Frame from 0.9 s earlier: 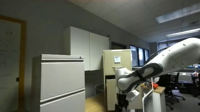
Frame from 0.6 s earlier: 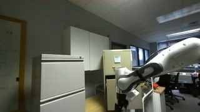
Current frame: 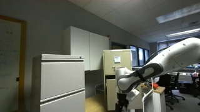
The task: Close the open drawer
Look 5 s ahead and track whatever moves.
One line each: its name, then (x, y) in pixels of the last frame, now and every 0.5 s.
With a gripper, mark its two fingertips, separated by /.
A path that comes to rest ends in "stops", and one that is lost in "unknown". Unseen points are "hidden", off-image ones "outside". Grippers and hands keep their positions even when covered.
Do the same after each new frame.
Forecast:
beige filing cabinet drawer: (122, 93) (122, 93) (122, 93) (121, 91) (120, 90) (119, 89) (119, 87) stops
gripper: (126, 111)/outside (124, 104)/(120, 109) (119, 98)/(118, 99) (115, 92)/(115, 93) (114, 89)/(114, 89) (116, 84)/(116, 84) (116, 84)/(116, 84) (115, 84)/(115, 84) (113, 85)/(113, 85) (114, 84)/(114, 84) (116, 83)/(116, 83)

